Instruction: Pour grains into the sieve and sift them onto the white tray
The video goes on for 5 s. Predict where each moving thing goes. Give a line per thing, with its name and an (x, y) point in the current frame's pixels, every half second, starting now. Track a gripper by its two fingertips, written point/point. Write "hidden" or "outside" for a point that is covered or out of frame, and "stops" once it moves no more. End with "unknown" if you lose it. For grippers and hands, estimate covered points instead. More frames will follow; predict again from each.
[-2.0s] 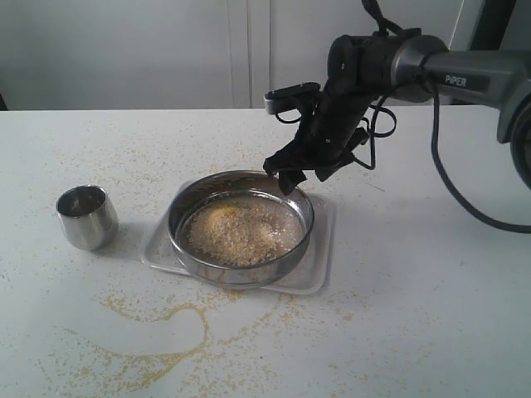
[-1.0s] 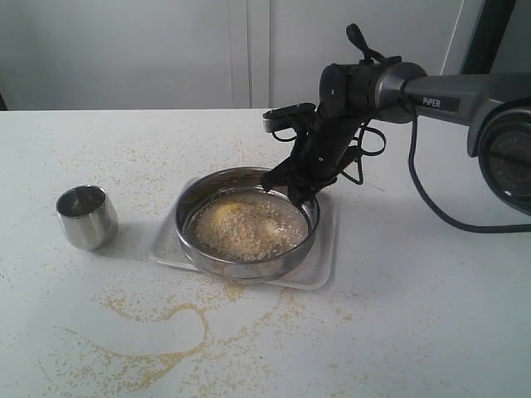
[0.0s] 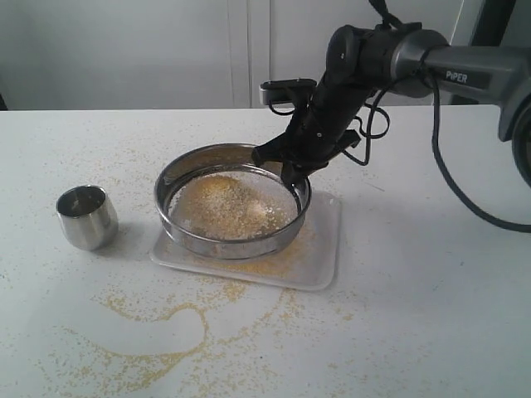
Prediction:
round steel sieve: (233, 201) (253, 197) (263, 197) (268, 196) (270, 188) (262, 189) (263, 189) (266, 181) (261, 175) (256, 179) (258, 188)
robot's right gripper: (286, 183)/(289, 182) (300, 182)/(303, 181) (308, 175)/(311, 174) (314, 174)/(317, 173) (322, 176)/(325, 175) (316, 177)/(319, 176) (310, 171)/(313, 171) (308, 172)/(311, 171) (315, 172)/(317, 172) (309, 169)/(312, 169) (306, 170)/(309, 170)

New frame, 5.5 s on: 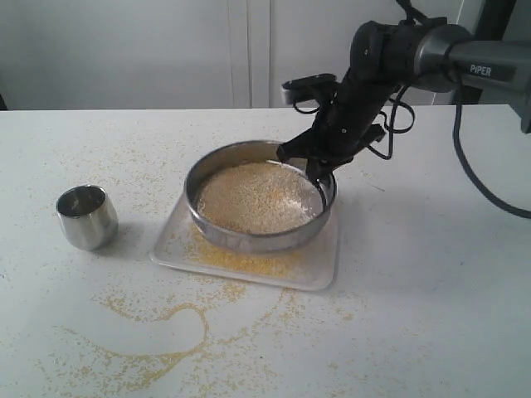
round steel sieve: (260, 197) (258, 186) (255, 178) (260, 182) (258, 184) (252, 196) (252, 198) (252, 186) (253, 204) (256, 198) (255, 188)
robot's right gripper: (311, 175)/(314, 175) (298, 170)/(301, 169) (301, 162)/(303, 162) (306, 178)/(308, 177) (310, 170)/(312, 170) (296, 178)/(299, 177) (296, 170)/(299, 170) (296, 183)/(298, 183) (295, 173)/(297, 172) (305, 162)/(307, 161) (306, 170)/(309, 169)

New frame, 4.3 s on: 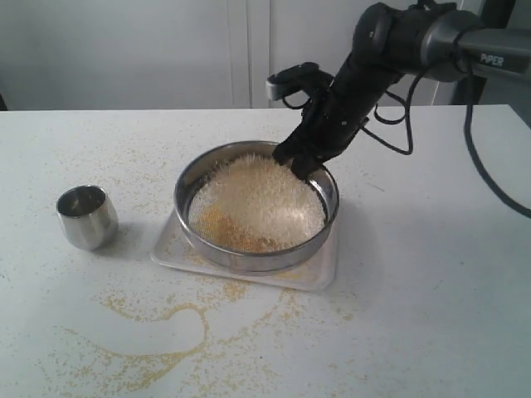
round steel sieve: (256, 206) (256, 185) (253, 193) (252, 194) (253, 196) (255, 209) (253, 208) (251, 207) (248, 198) (246, 186) (246, 197)
robot's right gripper: (298, 172)/(300, 171) (300, 164)/(302, 164) (295, 168)/(297, 167) (297, 176)/(299, 176) (304, 174)/(306, 172) (302, 164)/(304, 164) (310, 170)/(312, 170) (296, 173)/(298, 172) (295, 158)/(297, 158) (293, 174)/(295, 173) (297, 181)/(300, 180)

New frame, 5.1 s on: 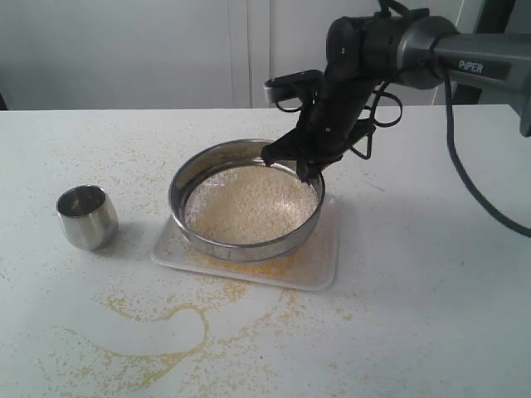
round steel sieve: (246, 201) (231, 203) (260, 225) (332, 204) (405, 184) (418, 182) (413, 206) (412, 212) stops
robot's right gripper: (300, 178)/(303, 177) (288, 182)/(290, 181) (308, 187)/(310, 186) (343, 160)/(346, 159) (472, 167)/(475, 167) (472, 173)/(475, 173) (467, 201)/(470, 201) (461, 206)/(479, 205) (459, 199)/(486, 197) (467, 146)/(468, 145) (470, 129)/(470, 129)

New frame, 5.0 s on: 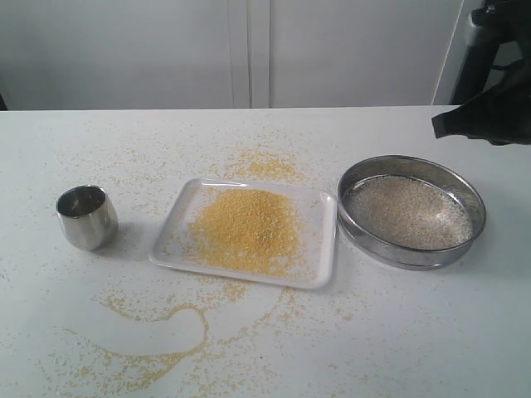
robot's right gripper: (470, 129)/(470, 129) (501, 118)/(501, 118) outside outside outside outside outside outside outside stops

